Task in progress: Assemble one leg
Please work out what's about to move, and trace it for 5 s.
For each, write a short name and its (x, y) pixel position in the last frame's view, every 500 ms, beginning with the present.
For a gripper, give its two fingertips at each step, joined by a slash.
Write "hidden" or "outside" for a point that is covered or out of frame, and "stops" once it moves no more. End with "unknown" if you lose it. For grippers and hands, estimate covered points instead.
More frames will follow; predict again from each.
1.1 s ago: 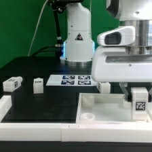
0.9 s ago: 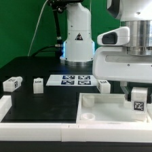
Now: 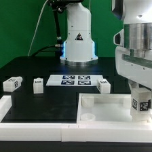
white table leg with tags: (141, 106) (141, 106) (141, 106) (139, 106) (139, 106) (144, 107) stops
gripper: (137, 99)/outside (128, 100)/outside (124, 102)/outside (128, 103)/(146, 103) (132, 103)/(145, 106) (142, 103)/(148, 107) (140, 101)/(149, 110) (132, 101)/outside (128, 104)/outside (134, 104)/(151, 105) (136, 103)/(148, 107)

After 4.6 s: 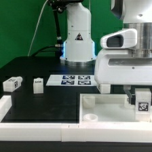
white table leg with tags: (143, 107) (143, 107) (143, 107) (144, 107) (144, 107) (144, 107) (144, 107) (144, 107) (144, 107) (140, 106) (135, 107)
white square tabletop: (117, 111) (117, 111) (117, 111) (117, 111) (117, 111) (117, 111) (117, 111) (117, 111) (117, 111) (113, 110) (110, 109)
gripper: (136, 104)/(150, 105) (136, 103)/(147, 108) (137, 103)/(147, 108) (132, 101)/outside (127, 102)/outside (127, 102)/outside (125, 105)/outside (133, 104)/outside (133, 105)/outside (136, 104)/(151, 106) (122, 102)/(134, 107)

